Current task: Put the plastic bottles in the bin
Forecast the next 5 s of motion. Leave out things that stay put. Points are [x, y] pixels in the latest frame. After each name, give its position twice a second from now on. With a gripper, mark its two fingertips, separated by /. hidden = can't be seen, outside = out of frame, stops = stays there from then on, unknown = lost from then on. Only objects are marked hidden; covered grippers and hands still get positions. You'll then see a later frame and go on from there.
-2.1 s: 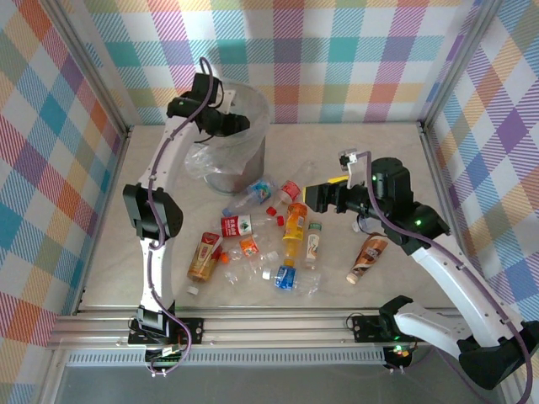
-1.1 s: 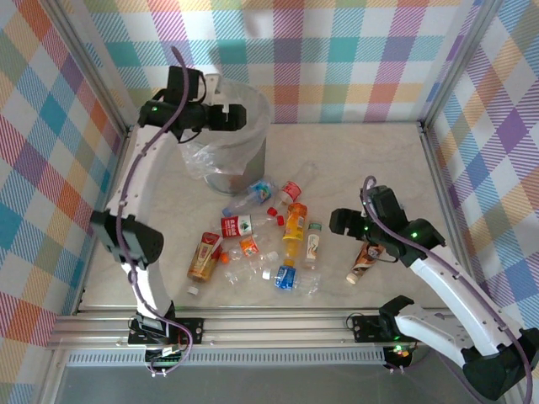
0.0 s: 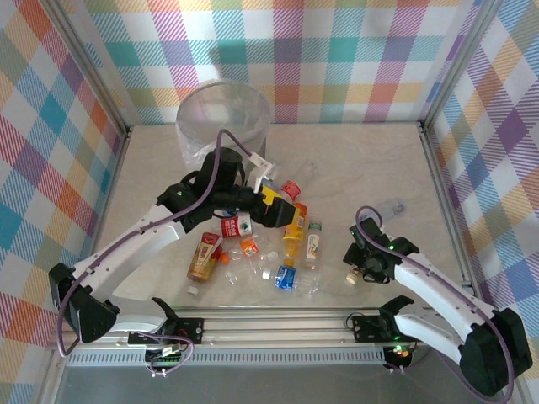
brown coffee bottle: [367, 258] [367, 258] [366, 247] [365, 237] [342, 214] [325, 207] [317, 202] [304, 190] [291, 177] [269, 157] [240, 123]
robot's left gripper: [282, 197]/[299, 213] [288, 198]/[306, 214] [287, 196]/[308, 208] [287, 193]/[309, 204] [295, 194]/[318, 199] [310, 186]/[328, 187] [314, 188]/[331, 188] [318, 188]/[329, 188] [303, 176]/[314, 176] [266, 135]/[279, 136] [233, 101]/[248, 101]
robot's right gripper: [354, 256]/[374, 267] [356, 260]/[371, 269] [359, 259]/[370, 265] [360, 241]/[371, 246] [332, 218]/[342, 219] [316, 217]/[326, 216] [312, 216]/[322, 215] [310, 217]/[322, 215] [301, 220]/[326, 212] [310, 213]/[334, 196] [312, 210]/[335, 184]

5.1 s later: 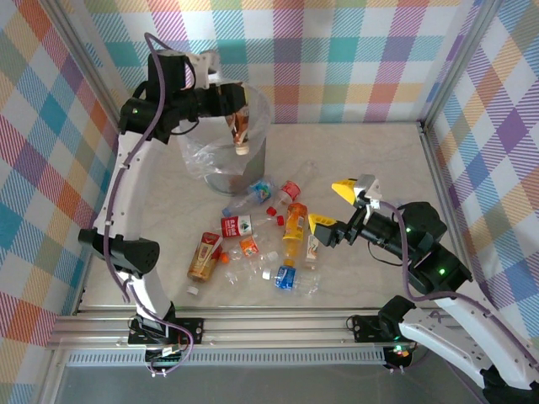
brown coffee bottle: [237, 119] [220, 104] [222, 115] hidden hidden hidden hidden hidden hidden hidden hidden
robot's left gripper: [229, 96]/[244, 95] [210, 85]/[226, 82] [217, 99]/[232, 99] [233, 123]/[247, 125] [242, 135]/[257, 139] [238, 134]/[262, 139] [226, 108]/[254, 111] [230, 130]/[254, 134] [246, 191]/[264, 199] [243, 202]/[257, 215] [242, 206]/[256, 220]
robot's right gripper: [312, 210]/[335, 184] [312, 210]/[335, 183] [312, 211]/[335, 186] [308, 212]/[331, 191] [309, 211]/[334, 192] [317, 209]/[344, 196] [321, 221]/[350, 214] [311, 250]/[331, 244] [298, 274]/[316, 262] [294, 283]/[311, 268] [290, 289]/[305, 271]

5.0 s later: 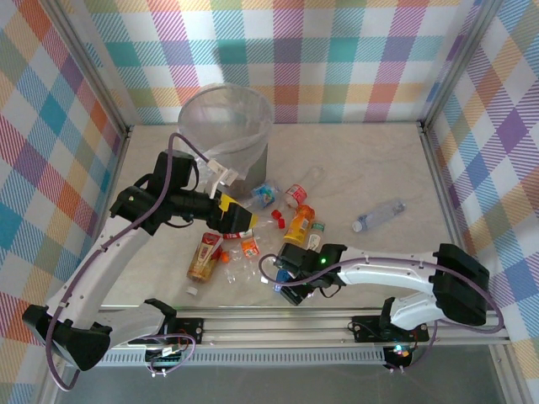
blue-label bottle with white cap: [291, 282] [290, 283] [286, 283] [283, 282] [284, 269] [284, 248] [291, 232] [295, 229] [297, 227] [298, 224] [297, 208]
robot's left gripper: [242, 207]/[256, 220] [242, 207]/[256, 220] [241, 206]/[256, 220] [242, 201]/[257, 214] [243, 193]/[259, 204] [242, 190]/[259, 195] [267, 197]/[282, 200] [288, 209]/[301, 210] [292, 212]/[305, 212] [295, 214]/[305, 214] [292, 200]/[304, 201]
robot's right gripper: [290, 290]/[305, 272] [291, 295]/[304, 276] [290, 293]/[301, 277] [285, 289]/[295, 274] [286, 289]/[296, 275] [280, 259]/[292, 250] [284, 235]/[296, 231] [287, 231]/[298, 227] [291, 227]/[303, 224] [291, 229]/[305, 225] [289, 234]/[310, 226]

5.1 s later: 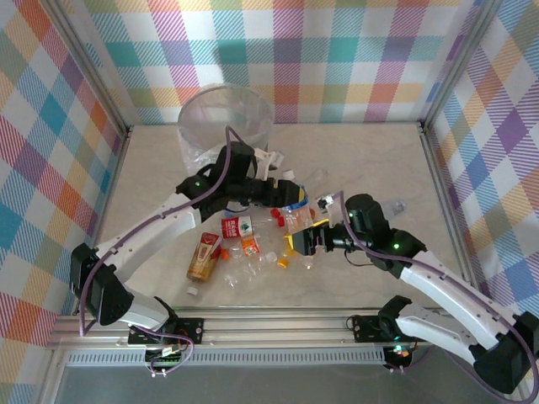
blue-label bottle with white cap: [296, 205] [283, 160] [261, 140] [238, 121] [229, 116] [240, 132] hidden hidden hidden hidden hidden
robot's left gripper: [289, 193]/[302, 195] [275, 149]/[289, 150] [245, 114]/[261, 112] [211, 96]/[225, 90] [222, 108]/[237, 105] [241, 126]/[257, 127] [238, 143]/[258, 144] [229, 127]/[257, 127] [227, 140]/[252, 144] [245, 196]/[262, 207] [238, 195]/[257, 209]
robot's right gripper: [292, 234]/[313, 225] [312, 220]/[337, 204] [326, 205]/[355, 185] [323, 206]/[352, 186] [322, 206]/[351, 187] [322, 208]/[350, 189] [319, 209]/[347, 191] [321, 207]/[350, 194] [324, 212]/[354, 210] [319, 234]/[343, 238] [311, 244]/[333, 250]

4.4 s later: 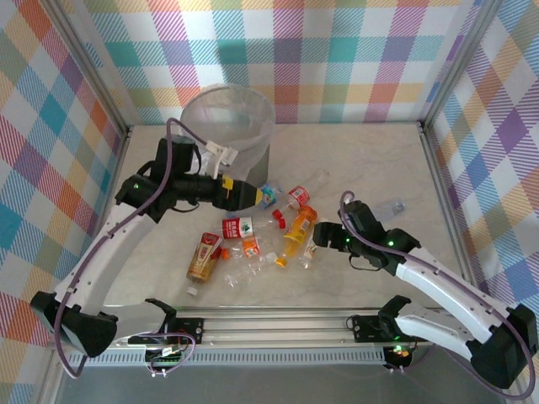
white-label bottle with green band: [313, 243] [313, 243] [315, 243] [317, 243] [318, 237] [318, 228] [312, 221] [306, 217] [303, 216] [300, 214] [293, 197]
robot's left gripper: [244, 187]/[261, 197] [240, 195]/[257, 210] [238, 194]/[258, 212] [243, 196]/[263, 213] [252, 196]/[271, 211] [266, 194]/[287, 195] [289, 202]/[307, 200] [302, 203]/[317, 201] [305, 202]/[313, 201] [302, 199]/[311, 200] [293, 184]/[302, 187]
robot's right gripper: [320, 230]/[345, 234] [314, 243]/[336, 249] [306, 246]/[329, 252] [304, 250]/[327, 255] [313, 247]/[329, 250] [314, 236]/[329, 235] [306, 232]/[320, 228] [302, 232]/[314, 227] [301, 233]/[313, 228] [295, 235]/[317, 226] [302, 230]/[326, 219]

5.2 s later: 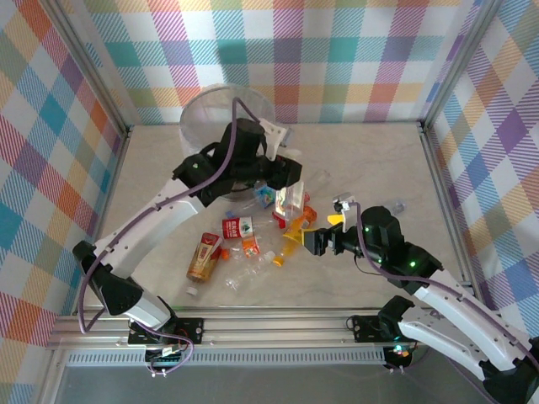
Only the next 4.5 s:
white-label bottle with green band: [290, 185] [281, 148] [260, 120] [228, 107] [234, 117] [242, 132] hidden hidden hidden hidden
robot's left gripper: [291, 164]/[301, 169] [282, 125]/[293, 132] [263, 94]/[275, 102] [223, 79]/[235, 84] [234, 104]/[244, 107] [246, 129]/[256, 131] [250, 139]/[263, 143] [244, 136]/[266, 142] [224, 117]/[253, 124] [250, 163]/[272, 174]
robot's right gripper: [305, 228]/[330, 216] [313, 210]/[339, 193] [323, 202]/[352, 182] [322, 204]/[351, 185] [320, 208]/[349, 191] [318, 212]/[346, 196] [319, 211]/[348, 197] [325, 207]/[355, 198] [337, 202]/[371, 202] [352, 206]/[382, 216]

